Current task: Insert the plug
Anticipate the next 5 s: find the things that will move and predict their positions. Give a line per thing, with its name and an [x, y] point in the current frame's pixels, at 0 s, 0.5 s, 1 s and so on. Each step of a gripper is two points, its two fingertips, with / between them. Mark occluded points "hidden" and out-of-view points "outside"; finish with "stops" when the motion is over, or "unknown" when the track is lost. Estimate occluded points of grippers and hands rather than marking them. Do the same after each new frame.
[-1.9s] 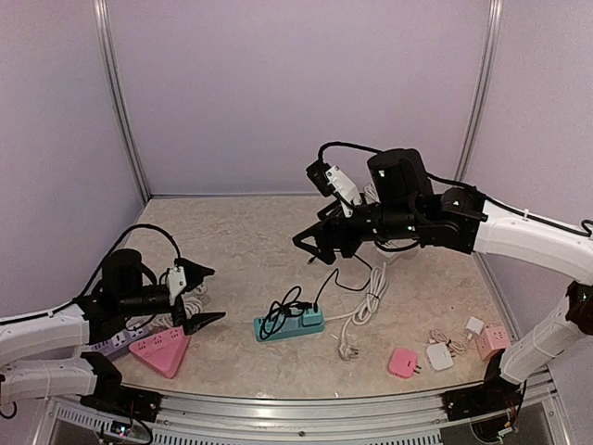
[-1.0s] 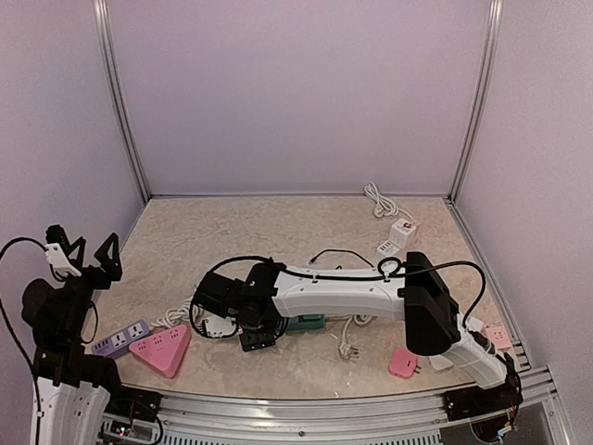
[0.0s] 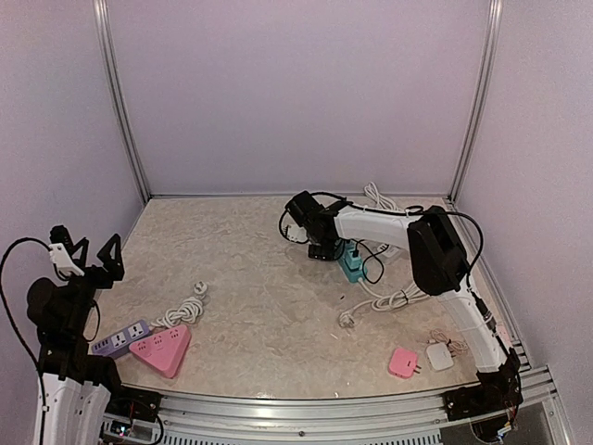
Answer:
purple power strip: [120, 339] [120, 339] [120, 339] [120, 339] [120, 339] [121, 338] [124, 332] [144, 282] [197, 297] [251, 326] [228, 334]
robot's left gripper: [86, 240]/[116, 236] [86, 239]/[117, 236] [84, 238]/[115, 236] [126, 211]/[151, 238] [116, 317]/[125, 350] [117, 327]/[124, 351] [121, 326]/[127, 339] [126, 275]/[133, 289] [224, 266]/[225, 285] [254, 319]/[252, 336] [254, 315]/[251, 345]
robot's right gripper: [324, 252]/[328, 226] [297, 254]/[305, 220] [280, 199]/[304, 167] [306, 250]/[331, 230] [295, 283]/[318, 255] [298, 286]/[322, 258] [299, 289]/[323, 260] [300, 291]/[324, 263] [343, 262]/[372, 242] [360, 261]/[394, 247] [356, 253]/[396, 247]

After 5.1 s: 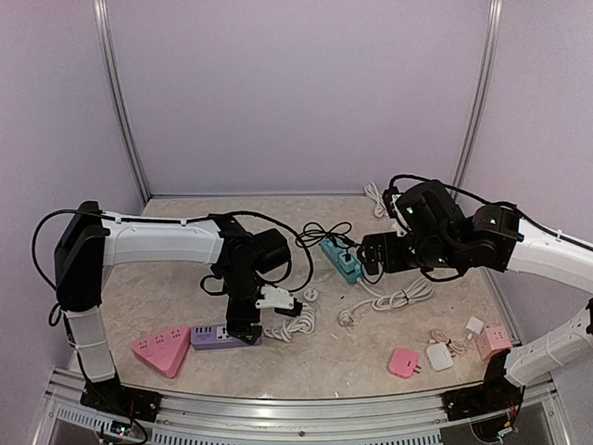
white charger with pink cable: [474, 326] [474, 326] [474, 326] [474, 326] [474, 326] [474, 326] [472, 323] [456, 300] [413, 242] [330, 189] [257, 171]
robot's left gripper: [254, 312]/[251, 344] [219, 280]/[218, 312] [166, 307]/[170, 339] [167, 293]/[179, 323] [167, 293]/[179, 324] [168, 295]/[180, 325] [168, 295]/[180, 325] [168, 294]/[180, 325] [166, 282]/[178, 312] [162, 210]/[170, 245] [207, 190]/[211, 231]
robot's right gripper: [359, 253]/[399, 248] [363, 247]/[402, 247] [346, 261]/[385, 260] [407, 286]/[447, 284] [462, 296]/[487, 306] [462, 306]/[485, 319] [459, 315]/[481, 329] [445, 310]/[456, 317] [424, 233]/[438, 237] [291, 190]/[310, 184] [245, 171]/[265, 169]

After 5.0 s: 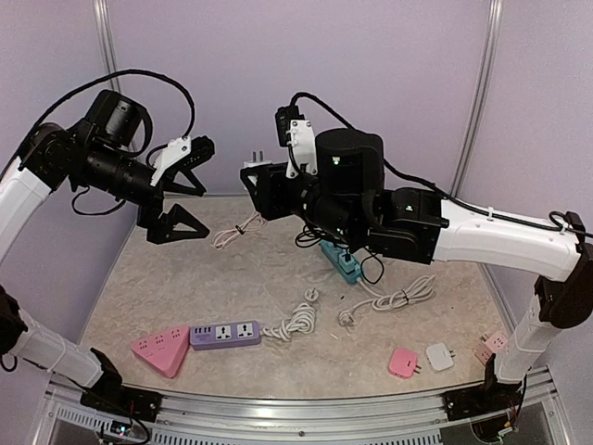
white charger with pink cable: [257, 172] [259, 164] [259, 159] [262, 159] [262, 157] [261, 155] [245, 160] [239, 187] [239, 194] [268, 168] [254, 178]
robot's left gripper: [204, 193]/[207, 234] [228, 155]/[244, 185] [238, 155]/[254, 181] [245, 159]/[259, 183] [251, 158]/[262, 175] [258, 162]/[262, 169] [241, 170]/[244, 177] [239, 198]/[235, 208] [240, 207]/[236, 217] [228, 172]/[229, 218] [231, 142]/[235, 197]
robot's right gripper: [244, 173]/[264, 171] [247, 162]/[263, 170] [246, 156]/[260, 168] [253, 160]/[263, 173] [253, 149]/[260, 164] [255, 144]/[264, 159] [269, 162]/[296, 164] [256, 196]/[267, 182] [246, 196]/[248, 192] [273, 166]/[279, 168] [256, 175]/[261, 180]

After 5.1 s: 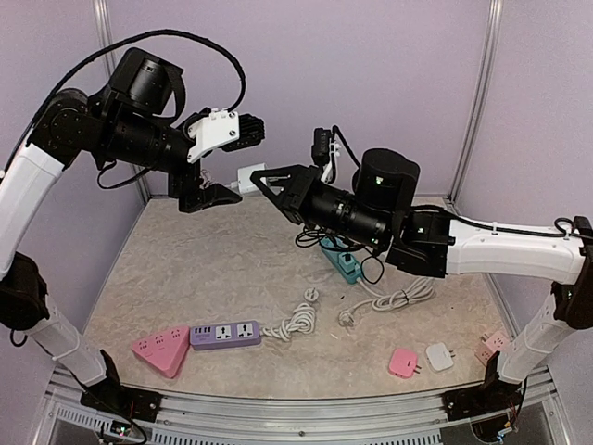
white charger with pink cable: [252, 179] [247, 181] [248, 185] [242, 219] [245, 245] [248, 260] [249, 261] [258, 251] [248, 254] [253, 255] [243, 281]
robot's left gripper: [236, 148]/[239, 200] [248, 169]/[248, 201] [250, 177]/[251, 200] [240, 215]/[243, 232] [241, 245]/[243, 257] [249, 255]/[251, 265] [245, 252]/[248, 268] [204, 196]/[203, 237] [211, 225]/[197, 282] [244, 246]/[240, 267] [240, 251]/[238, 265]
robot's right gripper: [254, 177]/[259, 182] [250, 179]/[254, 185] [250, 182]/[255, 189] [287, 194]/[318, 182] [262, 294]/[261, 243] [255, 273]/[251, 246] [250, 264]/[249, 252] [256, 260]/[259, 247] [247, 265]/[250, 251] [250, 268]/[253, 253] [248, 281]/[260, 238]

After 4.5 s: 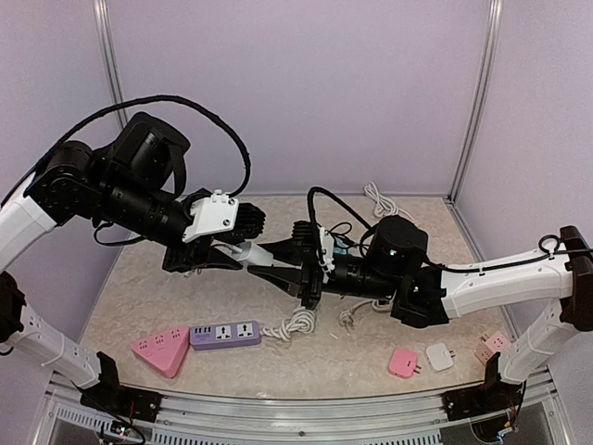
white charger with pink cable: [253, 255] [243, 281] [233, 307] [224, 328] [223, 329] stops
robot's left gripper: [244, 246]/[240, 267] [240, 251]/[238, 265] [207, 313]/[207, 322] [215, 322]/[216, 331] [214, 323]/[214, 332] [211, 322]/[212, 330] [212, 327]/[213, 336] [211, 326]/[212, 350] [225, 285]/[226, 323] [222, 240]/[227, 279] [210, 234]/[220, 272]
robot's right gripper: [250, 268]/[253, 253] [248, 281]/[260, 238] [312, 273]/[340, 227] [318, 281]/[348, 238] [319, 281]/[348, 237] [319, 281]/[348, 237] [321, 279]/[351, 235] [324, 278]/[354, 235] [347, 240]/[386, 216] [442, 233]/[482, 244] [472, 280]/[505, 299]

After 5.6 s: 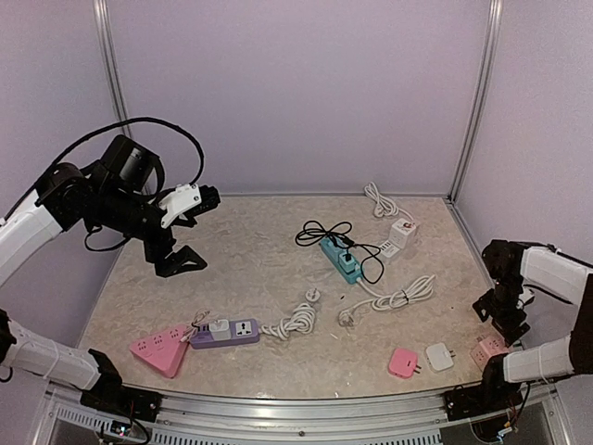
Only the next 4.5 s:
pink cube socket: [489, 353] [475, 356] [471, 358] [461, 338] [451, 316] [449, 313] [449, 312] hidden hidden [444, 310]
robot's left gripper: [195, 225]/[205, 266] [192, 228]/[201, 270] [196, 232]/[205, 273] [196, 233]/[205, 273] [201, 237]/[209, 276] [200, 239]/[208, 278] [198, 238]/[205, 277] stops
robot's right gripper: [485, 319]/[508, 344] [423, 277]/[452, 299] [461, 321]/[484, 351] [463, 336]/[484, 363] [435, 295]/[462, 317] [440, 283]/[476, 296] [430, 295]/[467, 291] [428, 274]/[458, 255] [446, 334]/[468, 306] [450, 325]/[464, 307]

